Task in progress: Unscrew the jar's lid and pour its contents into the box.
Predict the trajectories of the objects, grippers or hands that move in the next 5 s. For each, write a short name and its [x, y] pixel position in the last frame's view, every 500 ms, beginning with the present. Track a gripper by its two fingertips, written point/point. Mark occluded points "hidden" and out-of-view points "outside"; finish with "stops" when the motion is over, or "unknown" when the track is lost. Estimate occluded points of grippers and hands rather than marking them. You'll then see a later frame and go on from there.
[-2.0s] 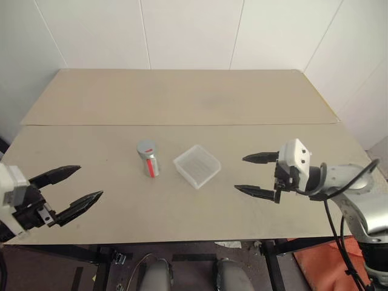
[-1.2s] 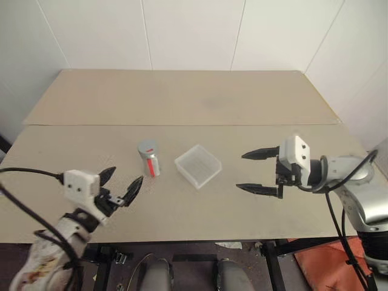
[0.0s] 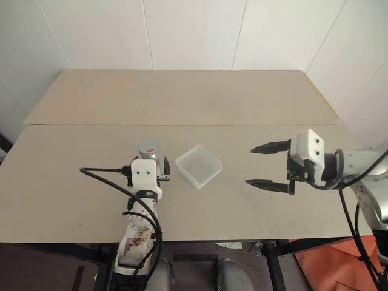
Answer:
silver jar with red stripe: [150, 160] [150, 160] [153, 156] [146, 136] [177, 145] [181, 145] [176, 153] [175, 160] [165, 158] stops
gray lid with red mark: [147, 148] [149, 147] [152, 144] [141, 118] [175, 129] [178, 129] [173, 136] [174, 143] [161, 141] stops
left gripper: [138, 156]/[166, 156] [139, 148]/[166, 148] [141, 149]/[162, 147] [143, 124]/[160, 130] [177, 133]/[185, 150] [180, 134]/[189, 151] [175, 139]/[184, 159] [177, 146]/[186, 168] [167, 144]/[175, 164] stops
right gripper: [250, 152]/[245, 181] [251, 152]/[246, 182] [246, 151]/[242, 183] [210, 121]/[201, 152] [171, 113]/[162, 142] [168, 113]/[158, 140] [156, 126]/[154, 148] [164, 132]/[173, 161] [164, 121]/[166, 156] [145, 116]/[135, 149] [152, 116]/[139, 146]

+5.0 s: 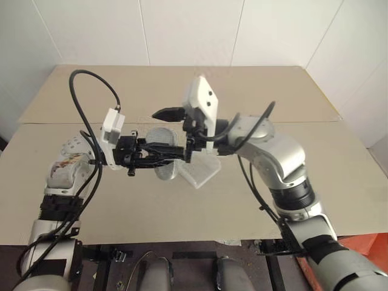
silver jar with red stripe: [164, 156] [154, 156] [163, 153] [165, 152] [162, 151] [160, 151] [162, 153] [163, 154] [163, 154] [163, 154] [160, 152]
gray lid with red mark: [162, 139] [149, 139] [159, 136] [161, 135] [158, 135] [157, 135] [158, 137] [160, 139] [160, 139] [172, 136] [225, 135]
left gripper: [166, 143]/[174, 161] [158, 143]/[165, 161] [166, 140]/[174, 157] [167, 139]/[176, 157] [165, 138]/[173, 156] [163, 139]/[171, 157] [165, 140]/[173, 158] [166, 142]/[174, 160] [166, 142]/[174, 160] [166, 142]/[174, 160] [164, 140]/[172, 158]
right gripper: [152, 116]/[139, 146] [198, 106]/[183, 129] [172, 103]/[159, 134] [147, 114]/[134, 146] [159, 116]/[148, 146] [165, 117]/[154, 146] [162, 117]/[150, 147] [159, 118]/[146, 147] [156, 122]/[144, 150] [167, 123]/[157, 144] [226, 125]/[212, 137]

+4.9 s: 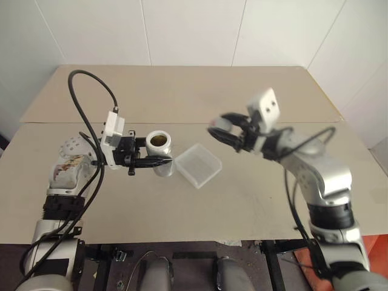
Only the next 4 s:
silver jar with red stripe: [161, 153] [158, 145] [173, 109] [198, 133] [187, 123] [160, 124] [153, 148] stops
gray lid with red mark: [221, 127] [243, 169] stops
left gripper: [165, 142]/[172, 159] [162, 133]/[172, 150] [176, 109]/[183, 98] [204, 139]/[210, 140] [192, 126]/[200, 127] [152, 118]/[170, 124] [139, 140]/[157, 148] [108, 154]/[121, 176] [90, 162]/[99, 193]
right gripper: [221, 116]/[207, 129] [247, 161]/[232, 168] [245, 147]/[231, 164] [235, 149]/[224, 169] [233, 145]/[222, 167] [230, 144]/[220, 167] [231, 143]/[222, 167] [236, 148]/[226, 171] [238, 151]/[229, 174]

